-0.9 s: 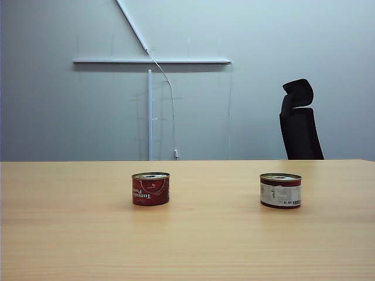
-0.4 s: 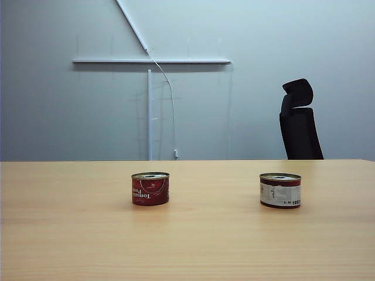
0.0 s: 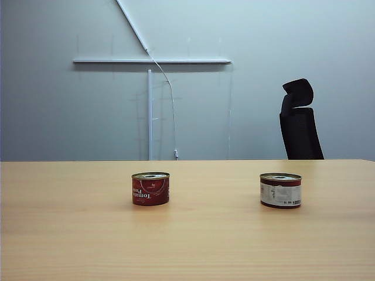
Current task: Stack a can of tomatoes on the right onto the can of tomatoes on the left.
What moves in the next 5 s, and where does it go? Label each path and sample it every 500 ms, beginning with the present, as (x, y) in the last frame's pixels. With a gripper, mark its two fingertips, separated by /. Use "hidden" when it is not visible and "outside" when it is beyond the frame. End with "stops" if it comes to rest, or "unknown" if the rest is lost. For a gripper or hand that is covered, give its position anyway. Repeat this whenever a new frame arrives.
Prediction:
tomato can with white label: (281, 191) (281, 191) (281, 191) (281, 190) (282, 189) (230, 151) (161, 150) (153, 161) stops
robot's left gripper: outside (30, 151)/(30, 151) (34, 151)/(34, 151) (34, 152)/(34, 152) (34, 152)/(34, 152) (10, 152)/(10, 152) (3, 153)/(3, 153) (3, 152)/(3, 152) (3, 152)/(3, 152) (2, 152)/(2, 152) outside
robot's right gripper: outside outside (334, 82)/outside (268, 178)/(307, 166) (262, 193)/(299, 188) (224, 154)/(246, 160) (141, 146)/(165, 151) (135, 162)/(159, 160) (134, 162)/(169, 159) (124, 86)/(164, 102) outside

